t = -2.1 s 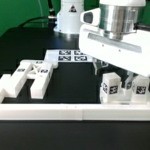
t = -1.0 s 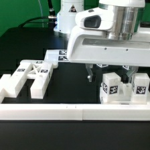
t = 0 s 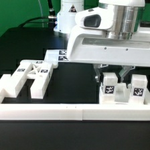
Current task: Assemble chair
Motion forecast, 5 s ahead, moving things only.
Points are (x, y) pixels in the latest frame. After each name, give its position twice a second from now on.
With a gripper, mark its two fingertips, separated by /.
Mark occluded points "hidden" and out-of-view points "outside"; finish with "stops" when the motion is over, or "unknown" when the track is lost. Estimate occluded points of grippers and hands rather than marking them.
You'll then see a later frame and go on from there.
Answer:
white chair leg: (109, 87) (108, 86) (104, 83) (103, 85) (103, 85) (103, 85) (103, 85) (104, 85) (106, 86) (105, 86) (104, 86)
white chair seat: (121, 97) (120, 96) (117, 94) (117, 95) (117, 95) (117, 95) (117, 95) (117, 95) (119, 95) (119, 95) (118, 95)
gripper: (103, 82)/(115, 82) (102, 80)/(115, 82) (99, 75)/(111, 79) (93, 73)/(116, 81) (95, 60)/(121, 67) (93, 55)/(118, 61) (95, 64)/(120, 70) (94, 77)/(118, 83) (95, 84)/(118, 91) (96, 88)/(119, 93) (102, 89)/(112, 92)

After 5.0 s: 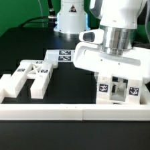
white chair leg: (104, 86) (103, 68) (97, 68) (93, 75) (96, 71) stops
white chair seat: (118, 95) (119, 77) (112, 73) (107, 79) (108, 79) stops
gripper: (102, 89)/(112, 92) (104, 73)/(115, 75) (103, 60)/(114, 62) (94, 56)/(104, 58) (89, 58)/(98, 61) (87, 54)/(112, 59) (84, 52)/(110, 57) (86, 50)/(112, 50) (86, 52)/(111, 51) (83, 63)/(106, 63) (83, 72)/(106, 72)

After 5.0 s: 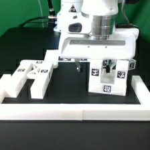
white chair leg: (96, 71) (95, 71) (95, 71) (95, 71) (95, 71) (96, 71) (96, 70) (97, 63) (97, 58) (94, 59) (88, 67)
white chair seat: (108, 80) (108, 81) (108, 81) (108, 81) (108, 81) (108, 80) (108, 78) (109, 71) (109, 66) (106, 65) (102, 68)
gripper: (83, 72)/(106, 72) (84, 72)/(107, 72) (84, 65)/(108, 66) (84, 65)/(108, 66) (84, 72)/(107, 73) (82, 78)/(104, 80) (87, 79)/(99, 80) (88, 76)/(99, 77) (87, 60)/(99, 60) (86, 61)/(98, 61) (80, 60)/(93, 60)

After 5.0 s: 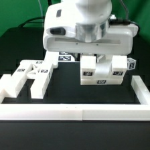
white chair leg: (88, 67) (83, 74) (85, 67) (83, 71) (82, 76) (80, 80) (79, 80) stops
white chair seat: (102, 68) (97, 66) (98, 59) (96, 62) (95, 67) (96, 68) (97, 69) (95, 68) stops
gripper: (80, 60)/(93, 60) (77, 58)/(89, 59) (78, 49)/(90, 50) (76, 52)/(88, 53) (75, 57)/(87, 57) (72, 59)/(88, 60) (68, 59)/(91, 61) (67, 59)/(90, 61) (65, 62)/(88, 64) (64, 66)/(88, 68) (60, 69)/(85, 69)

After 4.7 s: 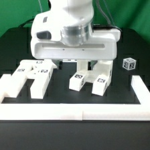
white chair backrest: (32, 77) (32, 77) (32, 77) (32, 77) (32, 77) (32, 77) (32, 77) (32, 77) (32, 76) (32, 74) (33, 73)
gripper: (62, 68)/(87, 69) (60, 69)/(85, 69) (41, 70)/(67, 70) (35, 72)/(60, 72) (27, 77)/(52, 78) (27, 78)/(52, 79) (27, 88)/(51, 89) (27, 89)/(51, 90) (32, 89)/(47, 90) (36, 89)/(47, 90) (37, 87)/(48, 87)

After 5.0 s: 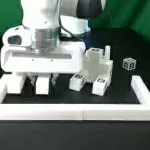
white chair backrest: (33, 73) (33, 56) (34, 53) (43, 46) (53, 40) (67, 37) (83, 34) (92, 35) (95, 37) (96, 38) (97, 39)
gripper: (37, 87)/(48, 87) (38, 67)/(50, 67) (38, 67)/(50, 67) (50, 50)/(61, 50) (53, 50)/(64, 51) (74, 42)/(84, 44) (81, 42)/(92, 43) (95, 45)/(106, 46) (97, 46)/(108, 47) (101, 47)/(112, 48) (101, 48)/(112, 49)

